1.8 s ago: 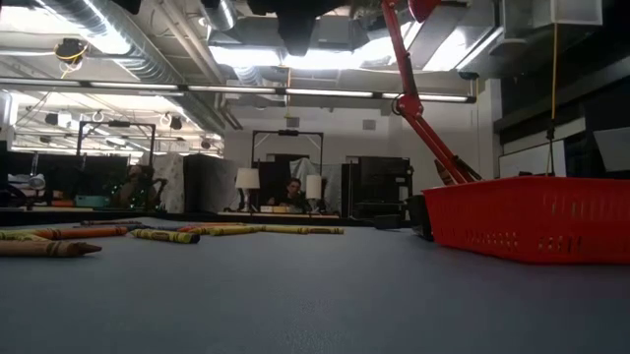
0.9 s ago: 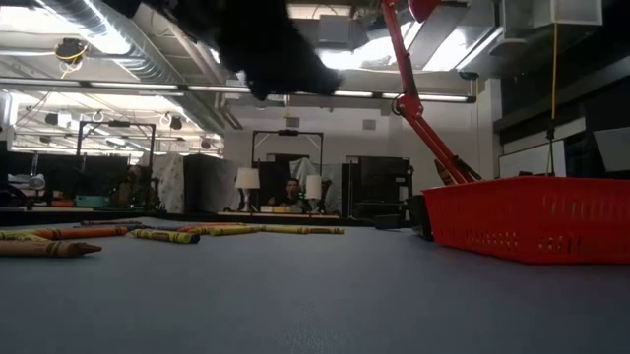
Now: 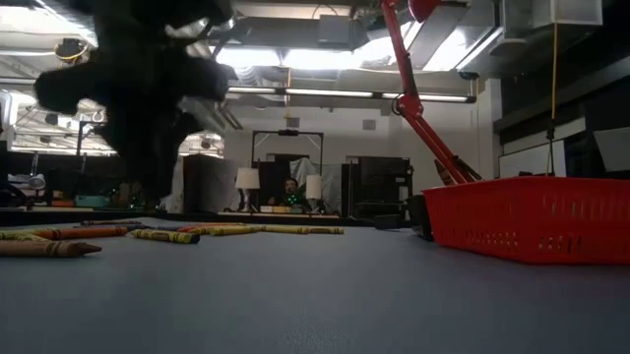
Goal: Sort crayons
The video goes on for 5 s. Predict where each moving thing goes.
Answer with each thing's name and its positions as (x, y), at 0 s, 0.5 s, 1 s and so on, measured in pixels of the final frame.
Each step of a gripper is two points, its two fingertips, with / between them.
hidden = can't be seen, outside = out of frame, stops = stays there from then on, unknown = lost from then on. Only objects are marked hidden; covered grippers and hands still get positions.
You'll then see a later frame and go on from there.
yellow-green crayon: (163, 236) (168, 236) (223, 165) (277, 94) (332, 23) (332, 22) (332, 22) (352, 30) (451, 73) (524, 107) (580, 134)
blue-violet crayon: (151, 230) (156, 230) (169, 231) (182, 232) (196, 233) stops
robot's left gripper: (167, 198)/(159, 199) (148, 241)/(140, 244) (148, 243)/(147, 244) (256, 176)/(256, 176) (335, 24)/(335, 23) (335, 22)/(335, 21) (334, 25)/(334, 24) (334, 30)/(335, 23) (326, 58)/(326, 48) (323, 70)/(322, 61) (320, 79)/(320, 70)
robot's right gripper: outside outside outside (533, 2)/(513, 26) (410, 10)/(409, 27) outside outside outside (423, 40)/(423, 42) (532, 99)/(530, 101) (554, 110)/(552, 112)

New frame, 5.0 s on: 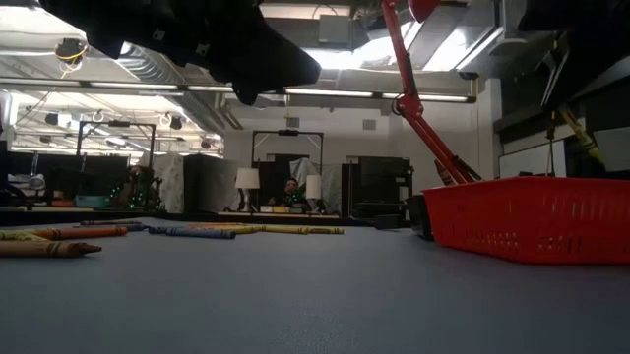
blue-violet crayon: (196, 233) (196, 233) (196, 233) (196, 233) (196, 233) (215, 219) (248, 194) (280, 170) (316, 107) (325, 55) (323, 38)
robot's left gripper: (320, 79)/(320, 70) (306, 120)/(306, 114) (257, 190)/(255, 190) (211, 224)/(208, 226) (191, 234)/(187, 237) (181, 243)/(178, 245) (198, 238)/(198, 238) (266, 190)/(266, 190) (318, 110)/(319, 109) (330, 52)/(330, 51) (327, 39)/(327, 38)
robot's right gripper: (554, 110)/(552, 112) (561, 107)/(553, 114) (560, 104)/(550, 114) (560, 104)/(550, 114) (557, 102)/(548, 112) (531, 76)/(523, 90) (495, 60)/(491, 75) (455, 103)/(452, 112) (397, 85)/(396, 96) (345, 43)/(348, 56) outside/(336, 15)

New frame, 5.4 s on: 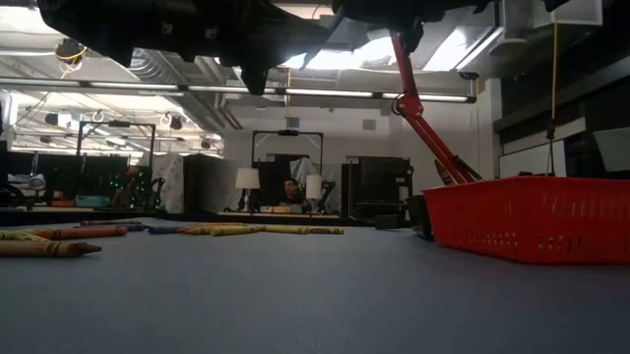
blue-violet crayon: (323, 38) (397, 50) (472, 62) (532, 71) hidden hidden hidden hidden hidden hidden hidden
brown crayon: (110, 223) (110, 223) (110, 223) (110, 223) (110, 223) (110, 223) (110, 223) (110, 223) (110, 223) (110, 223) (128, 220)
robot's left gripper: (327, 39)/(327, 38) (327, 41)/(327, 39) (325, 54)/(324, 42) (321, 68)/(320, 56) (321, 71)/(319, 60) (312, 99)/(310, 90) (298, 126)/(301, 120) (194, 177)/(200, 175) (115, 203)/(124, 205) (98, 233)/(108, 234) (117, 231)/(118, 231)
robot's right gripper: (335, 3)/(335, 10) (335, 5)/(335, 9) (366, 29)/(366, 31) (555, 63)/(553, 67) outside outside outside outside/(622, 134) (627, 120)/(614, 135) stops

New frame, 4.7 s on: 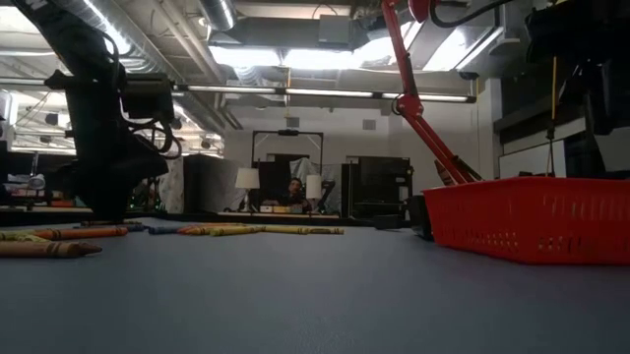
brown crayon: (110, 223) (137, 219) (204, 176) (265, 102) (342, 84) (438, 103) (517, 119) hidden hidden hidden hidden
robot's left gripper: (100, 234)/(107, 234) (128, 227)/(129, 227) (215, 186)/(215, 186) (273, 92)/(273, 92) (330, 88)/(330, 88) (475, 86)/(476, 84) (521, 122)/(526, 116) (518, 130)/(527, 119) (516, 125)/(525, 118) (458, 93)/(463, 84) (341, 142)/(342, 141)
robot's right gripper: (623, 121)/(611, 136) (611, 118)/(600, 133) (589, 103)/(579, 122) (576, 107)/(567, 124) (562, 110)/(556, 125) (553, 103)/(547, 119) (553, 103)/(547, 119) (553, 103)/(547, 119) (553, 103)/(547, 119) (553, 103)/(547, 119) (545, 106)/(541, 120)

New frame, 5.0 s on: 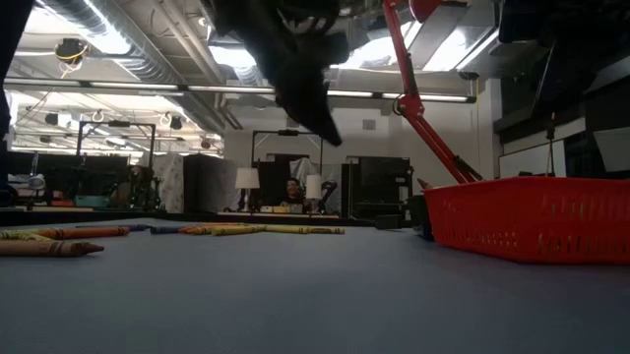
yellow crayon: (278, 229) (278, 229) (278, 229) (275, 229) (276, 229) (287, 228) (345, 194) (417, 136) (438, 155) hidden hidden
robot's left gripper: (338, 146)/(339, 145) (302, 202)/(302, 202) (289, 219)/(288, 219) (268, 239)/(265, 240) (275, 240)/(274, 241) (279, 237)/(279, 237) (343, 198)/(343, 198) (430, 115)/(430, 114) (441, 162)/(442, 162) (435, 169)/(443, 164) (402, 147)/(407, 143)
robot's right gripper: (545, 106)/(541, 120) (545, 106)/(540, 120) (545, 106)/(541, 120) (545, 106)/(541, 120) (545, 106)/(540, 120) (545, 106)/(541, 120) (545, 105)/(541, 120) (536, 108)/(532, 121) (533, 108)/(530, 121) (523, 110)/(522, 121) (522, 114)/(521, 125)

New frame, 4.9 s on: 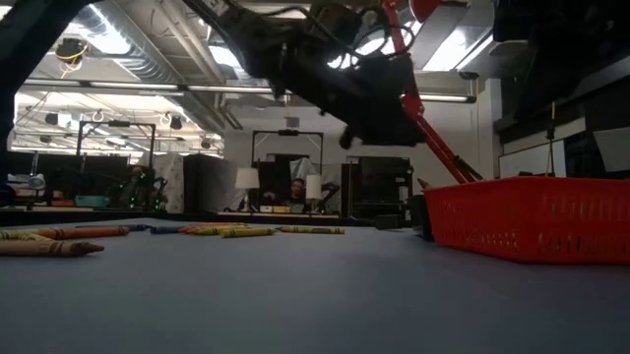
robot's left gripper: (419, 144)/(426, 139) (338, 188)/(342, 186) (314, 201)/(317, 201) (290, 228)/(292, 229) (308, 223)/(310, 223) (309, 227)/(311, 227) (306, 240)/(307, 241) (308, 240)/(308, 240) (358, 202)/(358, 202) (429, 136)/(429, 136) (434, 133)/(437, 131)
robot's right gripper: (522, 112)/(521, 123) (523, 134)/(521, 141) (524, 145)/(521, 151) (524, 145)/(521, 151) (524, 145)/(521, 151) (524, 145)/(521, 151) (524, 145)/(521, 151) (524, 145)/(521, 151) (524, 145)/(521, 151) (524, 145)/(521, 151) (518, 142)/(515, 148)

